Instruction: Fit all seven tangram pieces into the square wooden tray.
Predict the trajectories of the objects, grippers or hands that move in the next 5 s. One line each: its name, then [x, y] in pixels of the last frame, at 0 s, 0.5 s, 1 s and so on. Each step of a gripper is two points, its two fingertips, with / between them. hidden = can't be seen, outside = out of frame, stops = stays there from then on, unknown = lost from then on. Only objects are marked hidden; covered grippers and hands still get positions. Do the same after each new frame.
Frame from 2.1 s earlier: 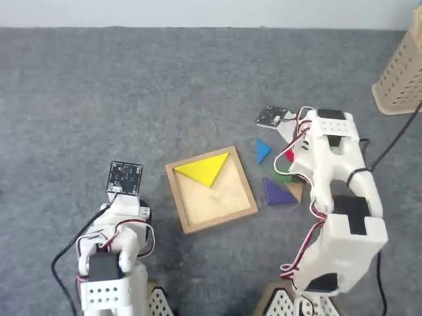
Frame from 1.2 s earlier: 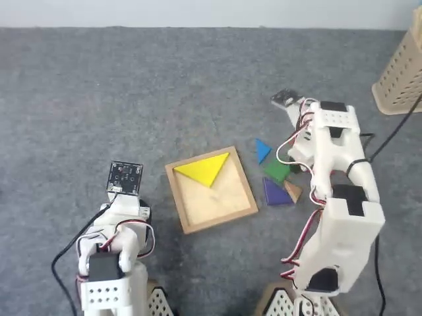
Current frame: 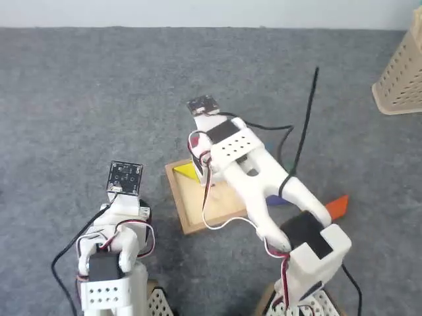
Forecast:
red large triangle: [208, 144] [201, 126] [201, 126] [201, 126] [215, 129] [253, 133] [274, 132] [280, 136] [287, 141] [302, 153] [320, 168]
blue small triangle: [262, 150] hidden hidden [262, 150] hidden [263, 152] [263, 157] [262, 161] stops
right gripper: [206, 172]/[228, 165] [211, 170]/[231, 161] [205, 153]/[226, 141] [192, 137]/[215, 118] [205, 138]/[227, 120] [244, 140]/[265, 124] [268, 142]/[288, 127] [274, 146]/[293, 131] [277, 140]/[297, 126] [291, 146]/[310, 132] [313, 162]/[329, 145]

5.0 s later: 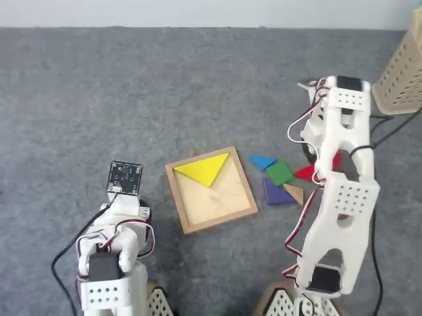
red large triangle: [320, 168] [320, 173] [319, 175] [321, 178] hidden [330, 196] [330, 196] hidden hidden [313, 187] [316, 185]
orange parallelogram: [334, 210] [334, 210] [334, 210] [334, 210] hidden hidden [336, 221] stops
tan small triangle: [295, 193] [295, 193] [295, 193] [295, 193] [295, 193] [295, 193] [295, 193] [294, 193] [291, 192] [288, 189] [292, 182]
right gripper: [313, 162]/[329, 145] [318, 172]/[338, 157] [318, 186]/[326, 162] [316, 187]/[326, 165] [311, 173]/[327, 156] [316, 161]/[334, 147] [323, 191]/[342, 171] [312, 213]/[334, 188] [300, 201]/[324, 180] [294, 195]/[320, 176] [299, 195]/[323, 174]

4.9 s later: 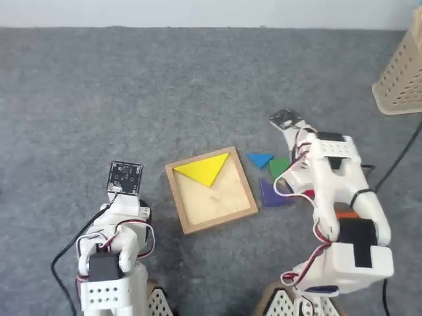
red large triangle: [315, 185] [323, 184] hidden hidden hidden [324, 181] [310, 183] [269, 181] [228, 180] stops
right gripper: [297, 196]/[321, 174] [309, 194]/[332, 174] [311, 194]/[331, 173] [313, 194]/[331, 172] [313, 197]/[329, 172] [312, 193]/[331, 172] [292, 186]/[317, 173] [250, 187]/[276, 175] [207, 188]/[235, 178] [248, 184]/[275, 176] [288, 179]/[314, 173]

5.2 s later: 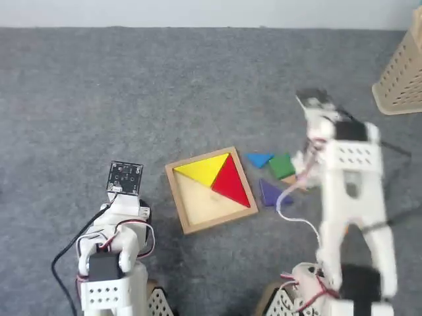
orange parallelogram: [338, 221] [338, 221] [338, 219] [327, 205] [287, 185] [241, 185] [211, 186] [192, 184] [191, 188] stops
right gripper: [305, 178]/[330, 172] [328, 224]/[352, 224] [329, 218]/[348, 222] [320, 200]/[338, 203] [282, 187]/[298, 181] [234, 188]/[249, 178] [205, 191]/[220, 180] [191, 193]/[205, 182] [198, 199]/[210, 190] [198, 199]/[208, 190] [198, 198]/[206, 191]

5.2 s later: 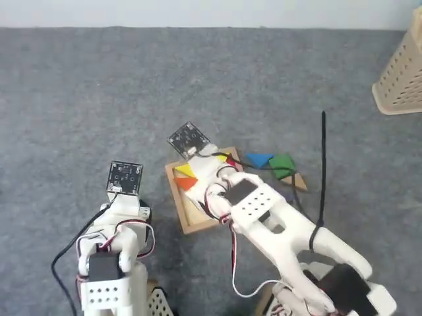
orange parallelogram: [192, 188] [189, 187] [188, 187] [187, 187] [187, 188] [191, 194] [193, 196] [189, 188] stops
right gripper: [198, 197]/[206, 191] [196, 197]/[203, 191] [194, 203]/[201, 196] [188, 187]/[194, 181] [187, 183]/[193, 178] [190, 188]/[196, 183] [193, 192]/[199, 187] [190, 198]/[196, 193] [185, 194]/[191, 188] [221, 188]/[228, 184] [257, 182]/[266, 179]

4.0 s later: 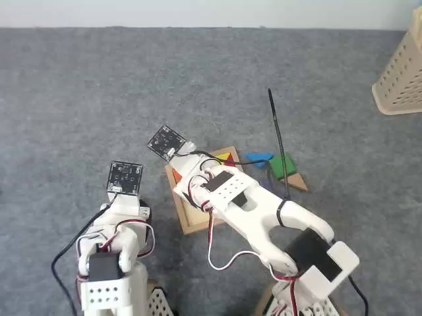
green square: [282, 166] [282, 166] [282, 166] [282, 166] [282, 165] [282, 163] [281, 160] [280, 157] [280, 157] hidden hidden
tan small triangle: [295, 181] hidden hidden hidden hidden hidden hidden [283, 172] hidden hidden hidden
right gripper: [185, 194]/[191, 188] [221, 188]/[228, 184] [257, 182]/[266, 179] [285, 183]/[295, 180] [287, 187]/[301, 177] [288, 187]/[304, 174] [287, 183]/[302, 171] [285, 179]/[300, 168] [280, 178]/[295, 166] [276, 179]/[291, 167] [277, 177]/[291, 168]

